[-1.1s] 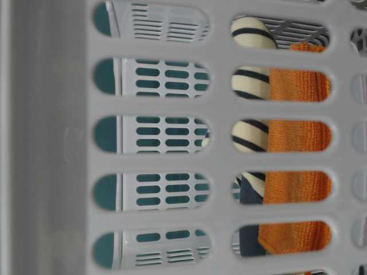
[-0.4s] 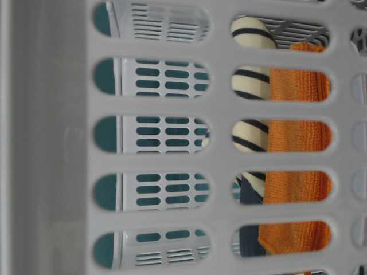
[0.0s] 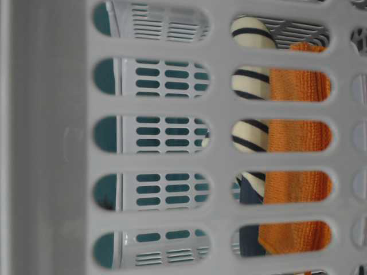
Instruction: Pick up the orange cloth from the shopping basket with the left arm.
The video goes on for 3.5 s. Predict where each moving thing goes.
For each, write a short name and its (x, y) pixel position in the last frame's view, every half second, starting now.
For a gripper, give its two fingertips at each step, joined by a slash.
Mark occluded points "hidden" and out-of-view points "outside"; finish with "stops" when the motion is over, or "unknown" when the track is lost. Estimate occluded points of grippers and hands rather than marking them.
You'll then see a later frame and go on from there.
black robot gripper: (106, 198)/(111, 205) (176, 145)/(180, 158) (276, 135)/(276, 147) (331, 157)/(336, 167) (335, 156)/(338, 165) outside outside outside

